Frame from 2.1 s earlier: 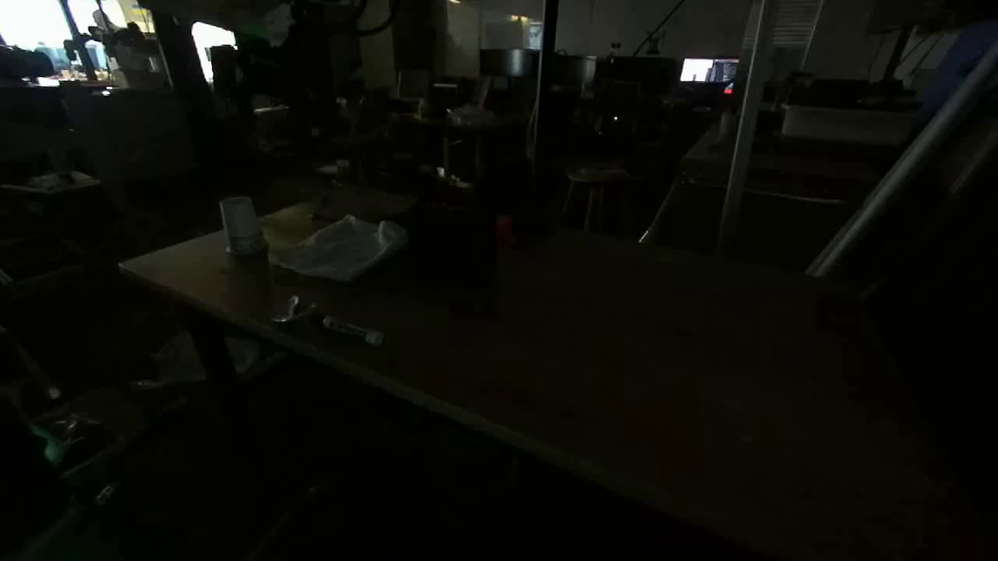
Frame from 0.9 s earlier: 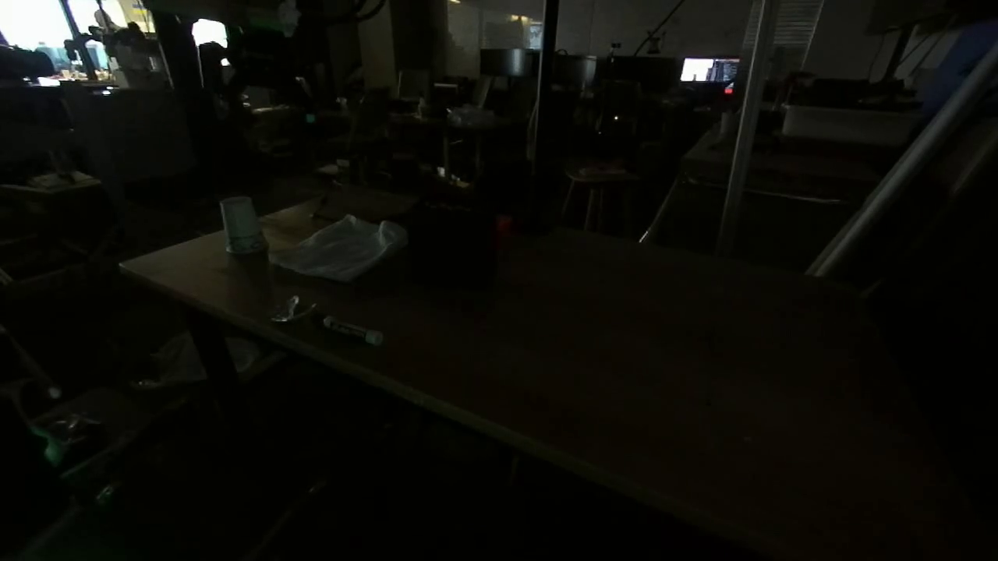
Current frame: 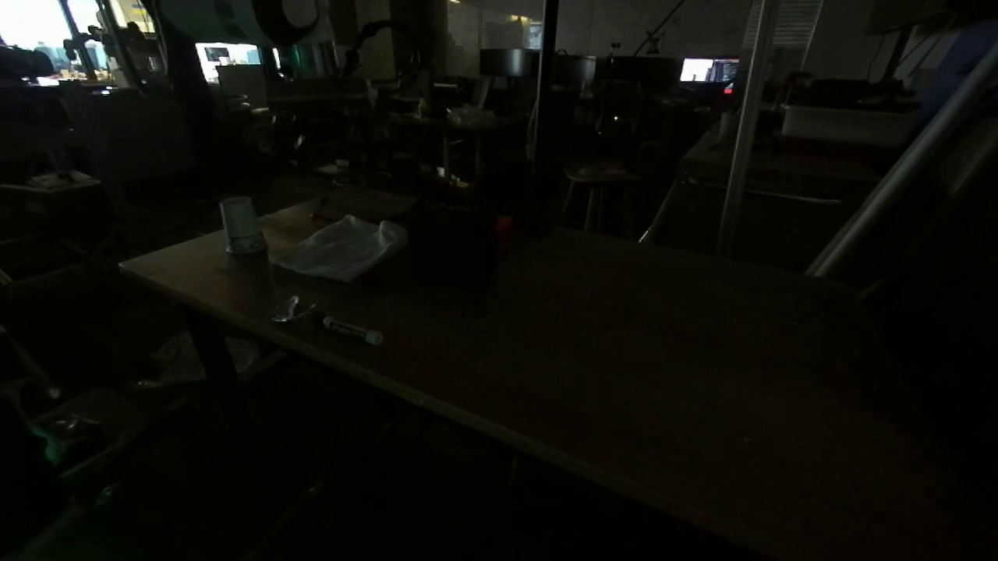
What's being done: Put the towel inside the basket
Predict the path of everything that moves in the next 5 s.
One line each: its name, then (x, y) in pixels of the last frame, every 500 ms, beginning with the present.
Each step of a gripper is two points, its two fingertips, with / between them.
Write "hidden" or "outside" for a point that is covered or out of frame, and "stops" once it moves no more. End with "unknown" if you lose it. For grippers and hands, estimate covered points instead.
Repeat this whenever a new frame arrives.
white towel: (340, 248) (340, 248) (344, 250) (345, 253) (342, 252) (349, 235) (402, 201) (445, 177) (445, 190) (445, 203) (440, 208)
black robot gripper: (290, 189)/(349, 181) (315, 230)/(369, 222) (327, 245)/(362, 239) (333, 243)/(351, 239) (334, 231)/(343, 229) (346, 200)/(355, 198) (399, 162)/(407, 160) (441, 138)/(449, 135) (442, 167)/(451, 163) (438, 191)/(454, 185) (418, 194)/(457, 180)

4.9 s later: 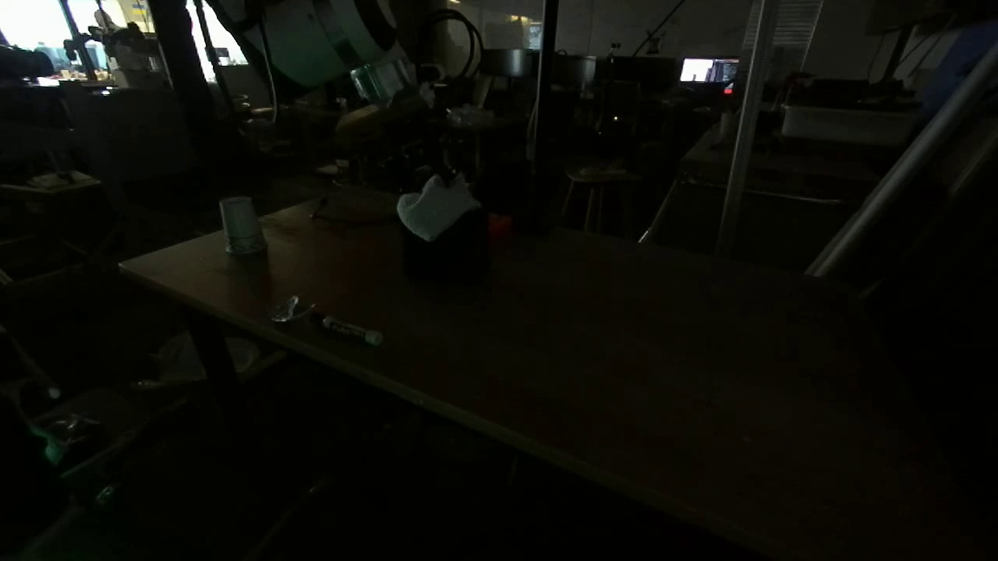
black basket: (446, 238) (446, 238) (446, 238) (446, 238) (444, 236) (439, 230) (426, 226) stops
black robot gripper: (423, 196)/(458, 184) (405, 186)/(451, 171) (416, 181)/(448, 170) (432, 183)/(445, 178) (434, 194)/(443, 191) (427, 206)/(436, 203) (418, 224)/(427, 220) (415, 213)/(424, 210) (412, 185)/(422, 182) (416, 183)/(431, 179) (415, 191)/(443, 186)

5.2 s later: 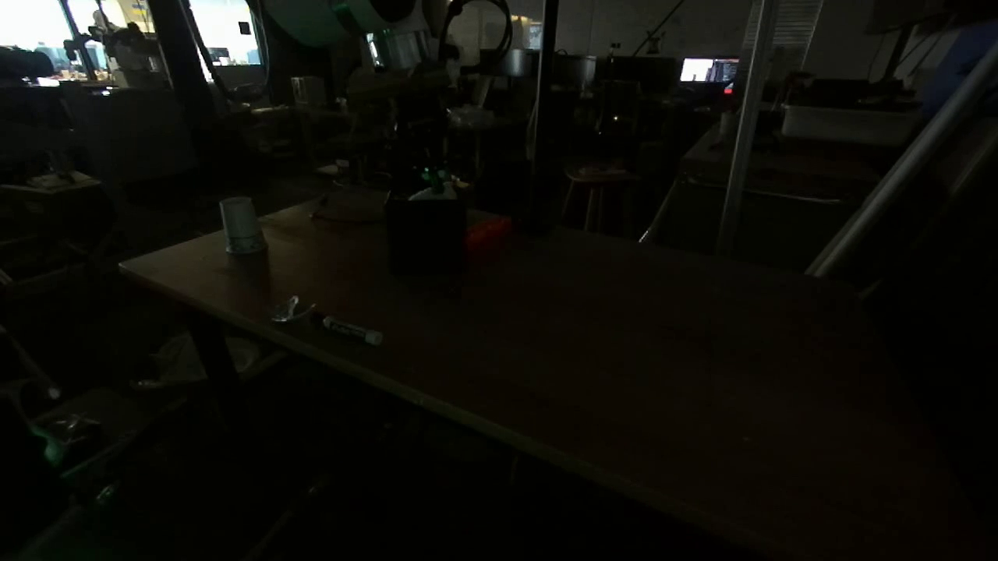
black robot gripper: (415, 195)/(448, 189) (416, 202)/(449, 196) (425, 203)/(440, 199) (424, 199)/(434, 196) (420, 193)/(430, 190) (419, 202)/(429, 199) (417, 212)/(426, 209) (413, 220)/(422, 217) (405, 214)/(425, 211) (380, 192)/(412, 188) (351, 181)/(390, 177)

